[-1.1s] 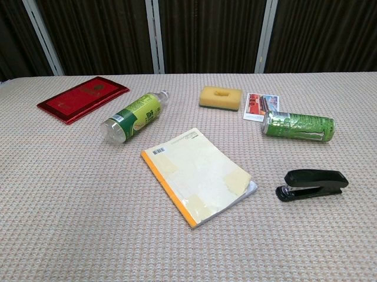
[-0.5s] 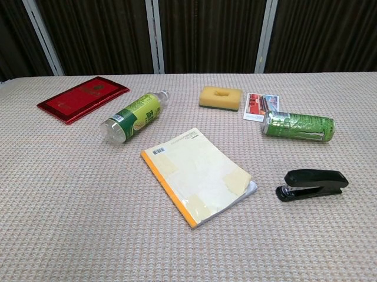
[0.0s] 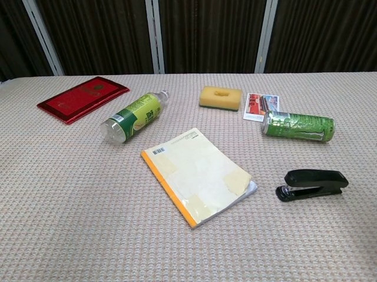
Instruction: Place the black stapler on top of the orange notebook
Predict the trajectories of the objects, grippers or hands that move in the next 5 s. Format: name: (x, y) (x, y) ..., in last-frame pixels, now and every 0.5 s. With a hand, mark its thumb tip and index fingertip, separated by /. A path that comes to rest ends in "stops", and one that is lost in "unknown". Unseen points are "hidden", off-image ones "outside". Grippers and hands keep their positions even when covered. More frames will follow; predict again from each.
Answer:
black stapler: (312, 184) (312, 184) (312, 184) (312, 184) (312, 184) (310, 183) (306, 174) (288, 159) (241, 161) (210, 169) (199, 171)
right robot hand: outside (336, 214)/(306, 159) (329, 206)/(300, 159) (323, 191)/(296, 151) (317, 190)/(296, 160) (311, 189)/(301, 169) (306, 183)/(303, 162) (289, 169)/(287, 146) (242, 170)/(239, 148) (209, 178)/(206, 156) (198, 179)/(196, 159)

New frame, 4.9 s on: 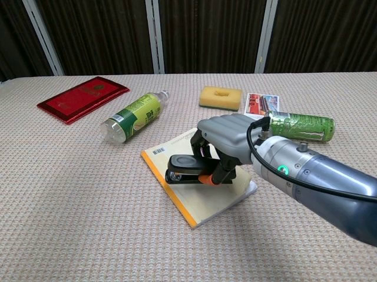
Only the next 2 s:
black stapler: (200, 170) (194, 175) (202, 167) (203, 172) (203, 172)
right robot hand: (199, 178)/(197, 157) (192, 184)/(190, 163) (200, 173)/(196, 156) (211, 174)/(193, 136) (293, 129)/(265, 57)

